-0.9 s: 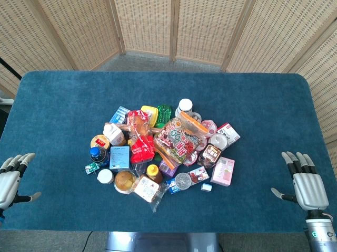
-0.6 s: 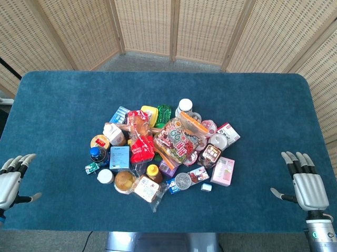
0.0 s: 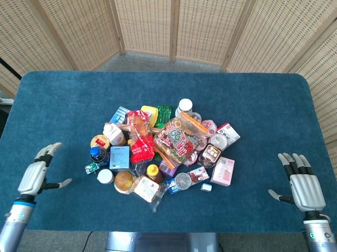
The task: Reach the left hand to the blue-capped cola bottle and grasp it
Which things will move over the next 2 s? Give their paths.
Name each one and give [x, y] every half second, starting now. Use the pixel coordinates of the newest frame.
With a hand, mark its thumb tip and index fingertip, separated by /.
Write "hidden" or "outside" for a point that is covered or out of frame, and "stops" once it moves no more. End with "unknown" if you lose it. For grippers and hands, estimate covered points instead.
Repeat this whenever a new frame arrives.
blue-capped cola bottle: [100, 156] [100, 156] [100, 156] [98, 157] [91, 151]
left robot hand: [71, 180]/[61, 144] [93, 174]/[83, 140] [103, 171]/[94, 136] [105, 168]/[98, 145] [98, 159]/[91, 141]

